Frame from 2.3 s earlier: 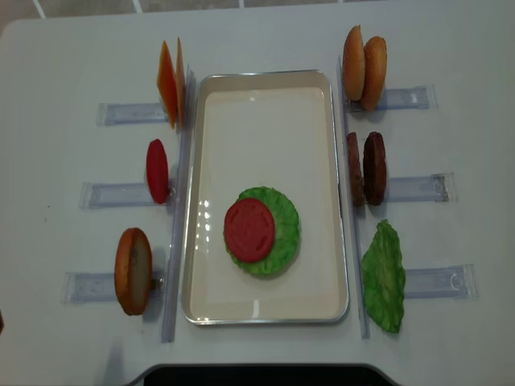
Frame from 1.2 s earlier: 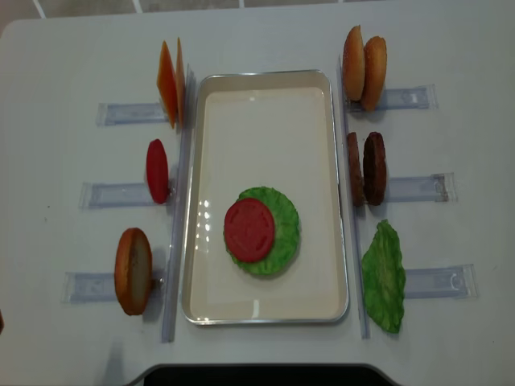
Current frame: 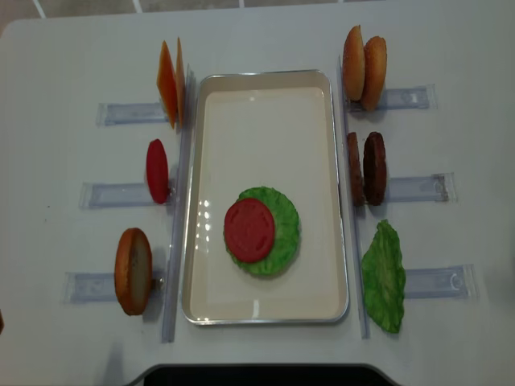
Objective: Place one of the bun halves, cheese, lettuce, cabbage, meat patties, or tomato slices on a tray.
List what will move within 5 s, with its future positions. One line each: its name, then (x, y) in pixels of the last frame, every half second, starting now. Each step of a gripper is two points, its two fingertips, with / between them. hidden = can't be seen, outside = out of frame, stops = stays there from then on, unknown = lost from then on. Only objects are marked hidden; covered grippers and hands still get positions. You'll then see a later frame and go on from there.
black robot gripper: outside outside outside (404, 143)/(422, 146) (363, 151)/(380, 152) (349, 155)/(367, 156) (348, 164)/(367, 163) (347, 166)/(367, 165) (346, 165)/(367, 164) (347, 161)/(368, 160) (349, 160)/(369, 159)

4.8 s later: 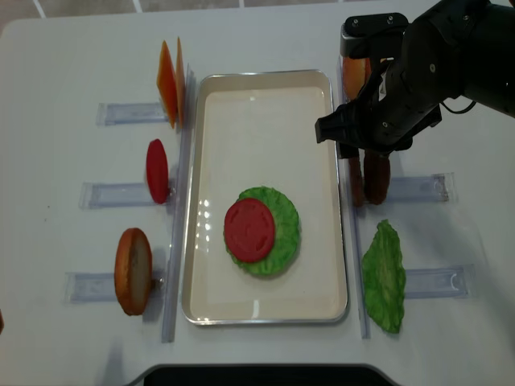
brown meat patty: (355, 169) (355, 169) (356, 170) (355, 172) (355, 174) (350, 190) (313, 222) (258, 228) (240, 210) (230, 222) (221, 232)
black robot gripper: (348, 158)/(369, 157) (350, 165)/(368, 164) (352, 172)/(365, 171) (352, 173)/(364, 173) (352, 173)/(363, 174) (347, 189)/(358, 190) (307, 220)/(318, 223) (250, 222)/(259, 228) (242, 205)/(248, 212) (232, 216)/(238, 223) (224, 225)/(230, 232)

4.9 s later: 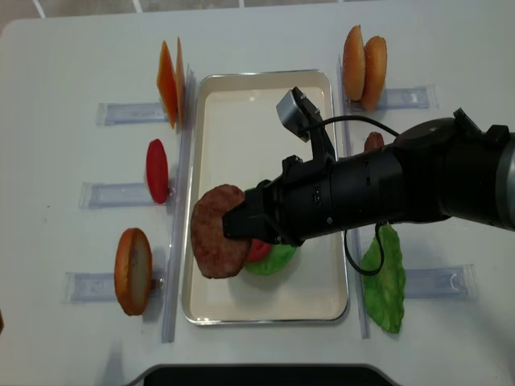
brown meat patty: (221, 232) (221, 233) (220, 234) (224, 226) (235, 219) (244, 236) (250, 222) stops
black robot gripper: (224, 225)/(230, 232) (223, 227)/(229, 233) (222, 228)/(229, 234) (227, 221)/(233, 227) (237, 214)/(244, 221) (243, 231)/(250, 238) (252, 217)/(258, 223) (254, 216)/(259, 223) (254, 219)/(260, 226) (254, 220)/(260, 227) (250, 214)/(264, 225)

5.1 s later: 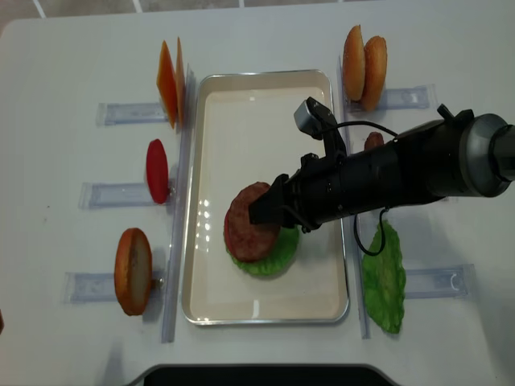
black robot gripper: (249, 213)/(265, 224) (249, 208)/(275, 220) (313, 192)/(340, 205) (377, 175)/(405, 191) (441, 159)/(470, 177) outside outside outside outside outside outside

